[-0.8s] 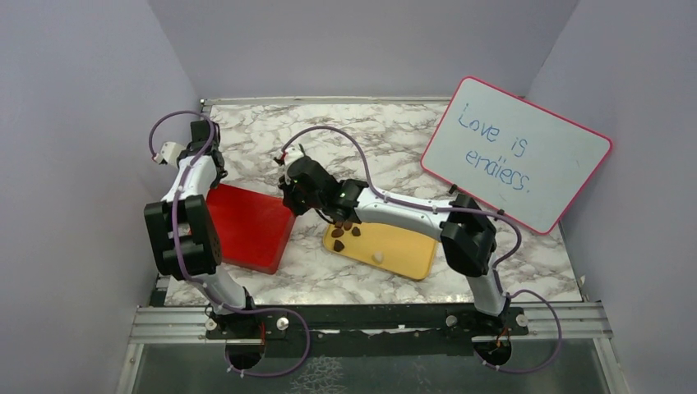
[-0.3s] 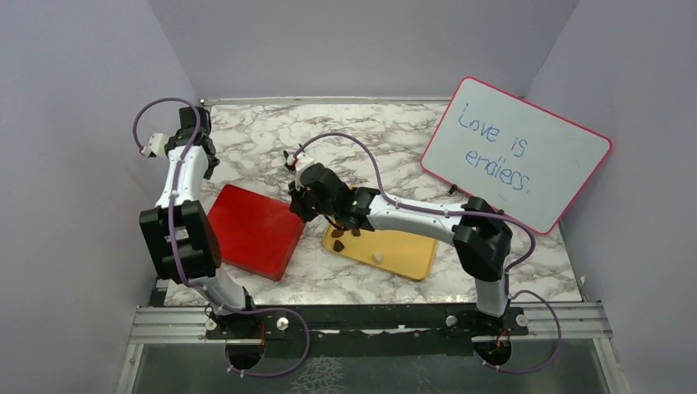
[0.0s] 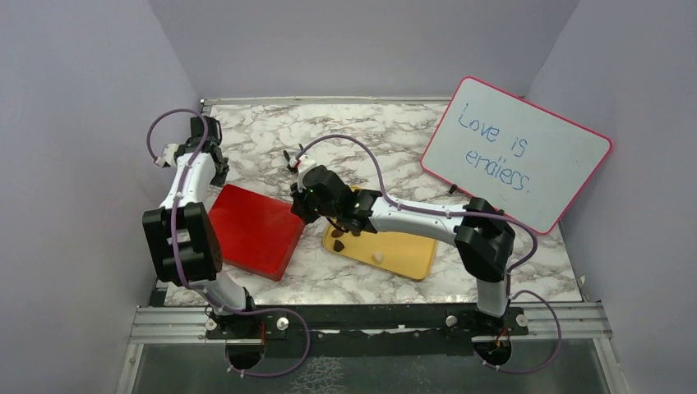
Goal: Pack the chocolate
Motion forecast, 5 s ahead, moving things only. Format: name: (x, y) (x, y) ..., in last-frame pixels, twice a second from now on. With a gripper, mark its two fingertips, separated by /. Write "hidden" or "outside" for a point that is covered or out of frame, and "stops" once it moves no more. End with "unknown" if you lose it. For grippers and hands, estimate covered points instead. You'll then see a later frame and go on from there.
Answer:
robot's left gripper: (220, 180)/(220, 180) (229, 191)/(229, 191) (208, 174)/(209, 168) (218, 207)/(218, 207) (211, 186)/(211, 186) (203, 235)/(203, 235) (201, 223)/(203, 215) (239, 173)/(264, 153) (293, 175)/(319, 178) (295, 176)/(319, 186) (295, 175)/(319, 185)
robot's right gripper: (292, 210)/(292, 210) (292, 210)/(292, 210) (294, 218)/(294, 218) (296, 223)/(296, 223) (295, 219)/(295, 219) (301, 221)/(301, 221) (307, 220)/(323, 209) (326, 203)/(356, 189) (376, 204)/(407, 196) (412, 197)/(443, 194) (413, 199)/(445, 196)

